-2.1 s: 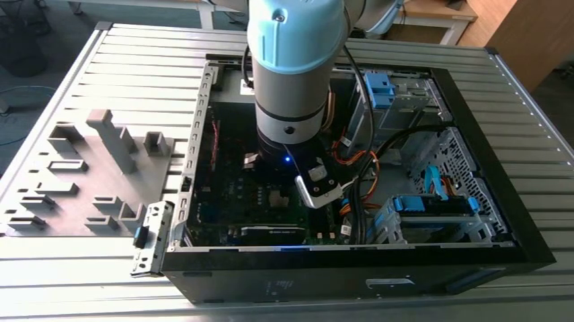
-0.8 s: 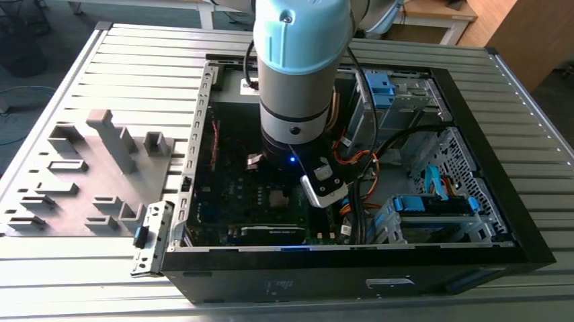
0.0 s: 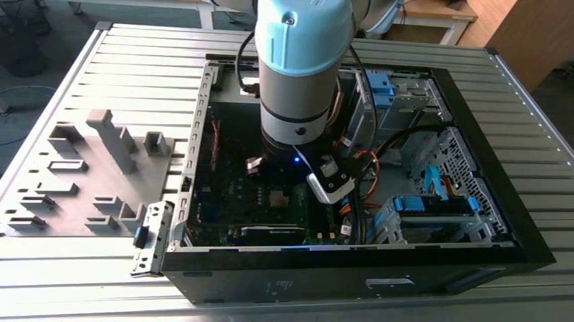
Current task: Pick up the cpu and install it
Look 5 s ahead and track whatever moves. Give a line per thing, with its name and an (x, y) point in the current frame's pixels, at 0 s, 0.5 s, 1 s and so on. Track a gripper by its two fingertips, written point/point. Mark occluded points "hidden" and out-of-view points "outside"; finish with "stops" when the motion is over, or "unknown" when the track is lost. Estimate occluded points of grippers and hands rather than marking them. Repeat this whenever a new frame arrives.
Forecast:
gripper: (288, 190)/(288, 190) (288, 190)/(287, 190) (287, 190)/(287, 190) (286, 190)/(286, 190) (286, 190)/(286, 190) (286, 187)/(286, 187) (290, 184)/(289, 184) (295, 182)/(295, 182) (299, 179)/(298, 179) (300, 175)/(299, 175) (302, 173)/(302, 173)

